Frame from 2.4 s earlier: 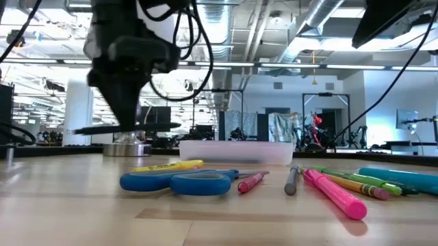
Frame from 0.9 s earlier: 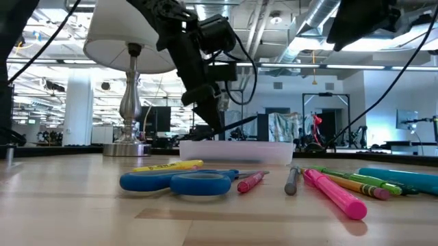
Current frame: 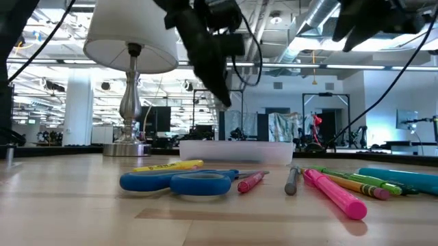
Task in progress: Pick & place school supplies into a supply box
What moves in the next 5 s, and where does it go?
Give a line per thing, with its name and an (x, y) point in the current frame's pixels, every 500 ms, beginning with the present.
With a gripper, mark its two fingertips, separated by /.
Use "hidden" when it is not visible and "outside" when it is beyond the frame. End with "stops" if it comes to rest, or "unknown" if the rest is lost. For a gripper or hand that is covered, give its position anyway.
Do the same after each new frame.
dark teal crayon: hidden hidden hidden hidden hidden hidden hidden hidden hidden (433, 128) (374, 104)
robot's left gripper: (230, 105)/(229, 103) (234, 47)/(230, 39) (225, 22)/(221, 13) (221, 22)/(217, 13) (221, 21)/(217, 12) (221, 22)/(217, 12) (219, 23)/(215, 14) (195, 36)/(191, 27) (163, 66)/(158, 62) (140, 104)/(134, 101) (144, 109)/(138, 106)
robot's right gripper: (337, 43)/(345, 51) (391, 69)/(404, 78) outside outside outside outside outside outside outside outside (378, 90)/(378, 90)

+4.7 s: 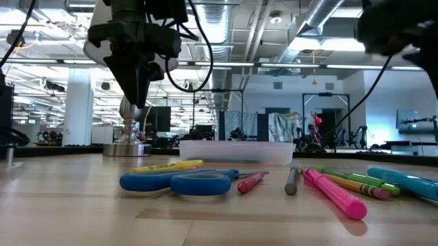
dark teal crayon: (433, 128) (335, 87) (271, 103) (253, 118) (252, 161) stops
yellow highlighter: (168, 167) (168, 167) (168, 167) (168, 167) (168, 167) (168, 167) (168, 167) (168, 167) (168, 167) (162, 167) (150, 164)
robot's left gripper: (141, 108)/(135, 105) (148, 108)/(142, 104) (138, 96)/(134, 94) (131, 64)/(134, 60) (132, 68)/(140, 63) (153, 103)/(164, 97) (167, 131)/(180, 125) (172, 154)/(185, 150) (170, 173)/(183, 171) (158, 176)/(161, 177) (135, 175)/(135, 177)
robot's right gripper: outside (332, 90)/(332, 90) (268, 102)/(268, 102) (253, 118)/(253, 118) (257, 132)/(258, 132) (250, 103)/(252, 104) (262, 44)/(263, 47) (279, 22)/(280, 25) (285, 20)/(285, 24) (293, 9)/(293, 14) outside/(312, 3)

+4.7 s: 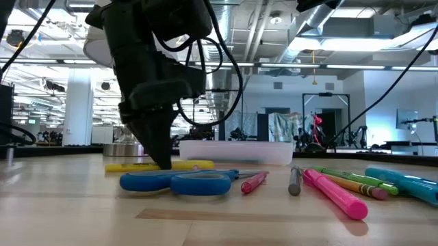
yellow highlighter: (159, 166) (144, 163) (144, 163) (148, 161) (196, 130) (230, 112) (234, 121) (226, 140) (229, 156) stops
robot's left gripper: (150, 178)/(151, 178) (136, 175)/(135, 176) (135, 176)/(133, 178) (145, 168)/(144, 169) (205, 122)/(205, 123) (229, 115)/(229, 116) (236, 115)/(236, 116) (229, 132)/(227, 134) (225, 92)/(222, 88) (202, 25)/(196, 16) (183, 3)/outside
robot's right gripper: (301, 4)/(300, 10) outside outside outside/(341, 2) outside/(339, 6) (339, 18)/(336, 24) (335, 27)/(336, 33) (325, 19)/(330, 27) (325, 38)/(334, 45) (347, 83)/(365, 90) (377, 124)/(398, 129)

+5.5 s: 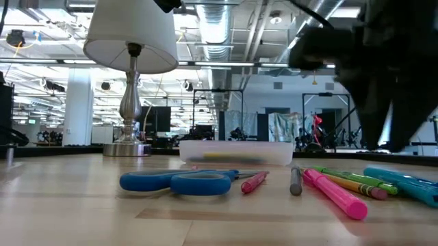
teal highlighter: (405, 184) (407, 182) (410, 181) (393, 153) (356, 107) (315, 73) (264, 89) (246, 111) (246, 133) (245, 145) (245, 154)
light green pen: (356, 180) (356, 180) (342, 179) stops
yellow pencil with eraser: (350, 184) (350, 184) (335, 183) stops
dark green crayon: (390, 187) (387, 187) (365, 185) stops
robot's left gripper: (180, 5)/outside (179, 7)/outside (179, 8)/outside (183, 7)/outside (187, 6)/outside (184, 9)/outside (169, 3)/outside outside outside outside (143, 4)/(144, 2)
robot's right gripper: (376, 148)/(395, 150) (394, 182)/(417, 185) (431, 199)/outside outside (405, 128)/(411, 127) (303, 72)/(306, 72) (253, 88)/(255, 87) (238, 113)/(239, 112) (241, 133)/(242, 132) (242, 135)/(244, 134) (244, 128)/(246, 128)

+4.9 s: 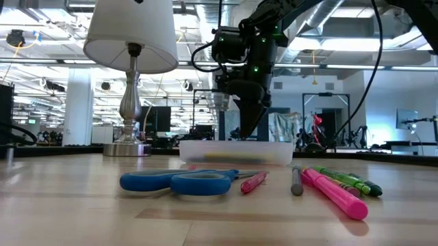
robot's left gripper: (142, 2)/outside (154, 19)/(150, 20) (186, 19)/(178, 16) (194, 85)/(178, 82) (209, 122)/(190, 122) (231, 110)/(209, 112) (210, 153)/(184, 155) (205, 179)/(176, 181) (202, 180)/(189, 181) (191, 180)/(185, 180) (184, 179)/(178, 179)
robot's right gripper: (243, 135)/(246, 135) (252, 75)/(254, 77) (293, 10)/(294, 18) outside outside outside outside outside stops

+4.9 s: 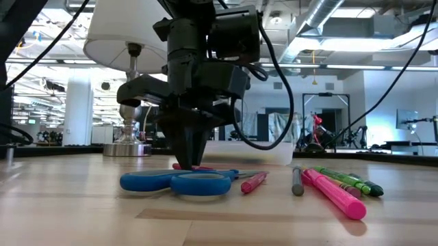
red crayon: (194, 168) (194, 168) (196, 167) (196, 167) (204, 157) (218, 138) (231, 120) (229, 150) (229, 157) stops
robot's left gripper: (184, 179)/(178, 179) (184, 179)/(180, 179) (189, 178)/(187, 179) (192, 178)/(188, 179) (193, 175)/(191, 175) (216, 142)/(216, 142) (229, 121)/(229, 121) (222, 124)/(221, 123) (221, 64)/(218, 59) outside outside
robot's right gripper: outside outside outside outside outside outside outside outside (354, 37)/(360, 46) (353, 78)/(368, 87) (342, 100)/(362, 110)

